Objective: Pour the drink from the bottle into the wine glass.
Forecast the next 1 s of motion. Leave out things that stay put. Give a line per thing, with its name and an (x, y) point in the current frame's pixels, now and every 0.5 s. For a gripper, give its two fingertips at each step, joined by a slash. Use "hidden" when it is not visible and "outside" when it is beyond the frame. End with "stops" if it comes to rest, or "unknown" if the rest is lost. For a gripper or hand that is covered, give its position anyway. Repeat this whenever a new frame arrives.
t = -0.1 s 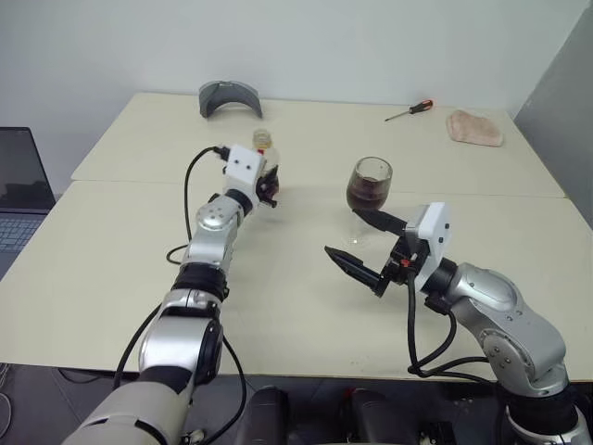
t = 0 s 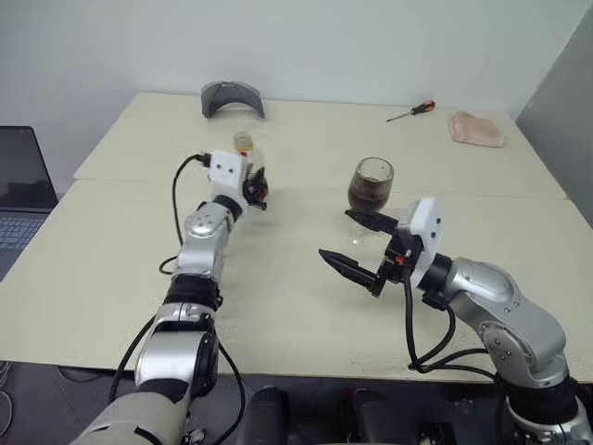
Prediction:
clear plastic drink bottle: (250, 171) (236, 179) (224, 185)
left gripper: (237, 165)/(263, 168) (224, 175)/(254, 177) (210, 184)/(247, 185)
right gripper: (319, 249)/(345, 211) (313, 257)/(336, 217) (309, 266)/(330, 224)

